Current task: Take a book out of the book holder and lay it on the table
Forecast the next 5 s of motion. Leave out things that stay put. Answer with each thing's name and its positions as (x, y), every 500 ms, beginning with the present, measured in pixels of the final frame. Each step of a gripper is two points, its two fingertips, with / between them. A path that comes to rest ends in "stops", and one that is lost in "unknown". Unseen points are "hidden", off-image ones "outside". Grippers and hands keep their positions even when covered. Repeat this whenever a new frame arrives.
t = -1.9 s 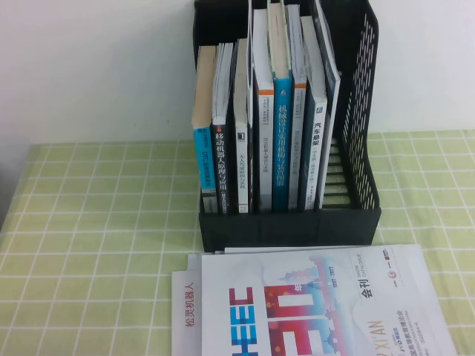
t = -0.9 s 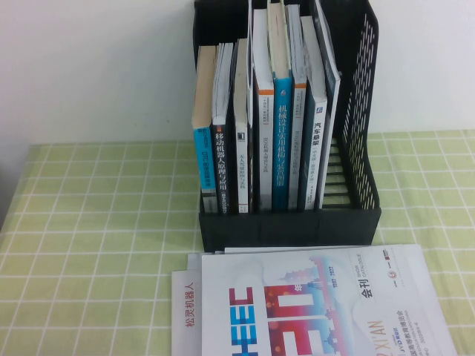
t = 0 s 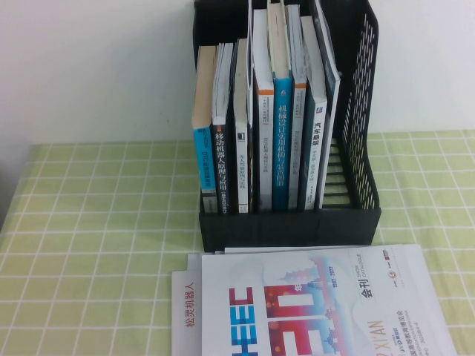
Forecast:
thin white magazine: (327, 100) (327, 100) (327, 100) (327, 100) (327, 100) (327, 100) (329, 101) (332, 102) (345, 100) (405, 48) (330, 260)
robot's left gripper: outside outside outside (168, 227)/(168, 227) (312, 86)/(312, 86) (337, 107)/(337, 107) (331, 110)/(331, 110) (330, 109)/(330, 109) (316, 98)/(316, 98) outside (0, 77)/(1, 77)
robot's right gripper: outside outside outside outside (457, 178)/(458, 178) (368, 157)/(387, 144) (324, 127)/(342, 116) (317, 158)/(334, 145) (342, 97)/(343, 96) outside (415, 184)/(414, 178)

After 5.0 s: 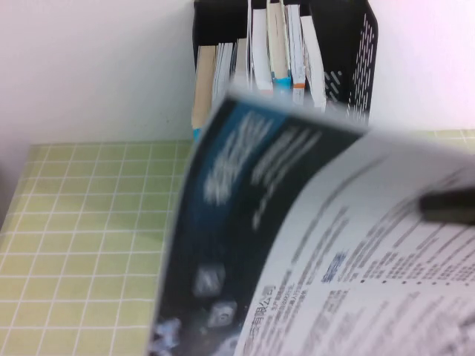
thin white magazine: (330, 260) (307, 235) (297, 257) (312, 295) (323, 311) stops
robot's left gripper: (0, 77)/(1, 77) (91, 318)/(91, 318) (83, 336)/(83, 336) (80, 337)/(80, 337) (73, 329)/(74, 329) (31, 275)/(31, 275) (29, 324)/(29, 324) (48, 330)/(48, 330) (59, 344)/(59, 344) (37, 348)/(37, 348) outside
robot's right gripper: (415, 184)/(414, 178) (299, 224)/(299, 221) (272, 275)/(272, 273) (292, 347)/(292, 345) outside/(314, 334) (299, 258)/(299, 257) outside outside outside outside outside

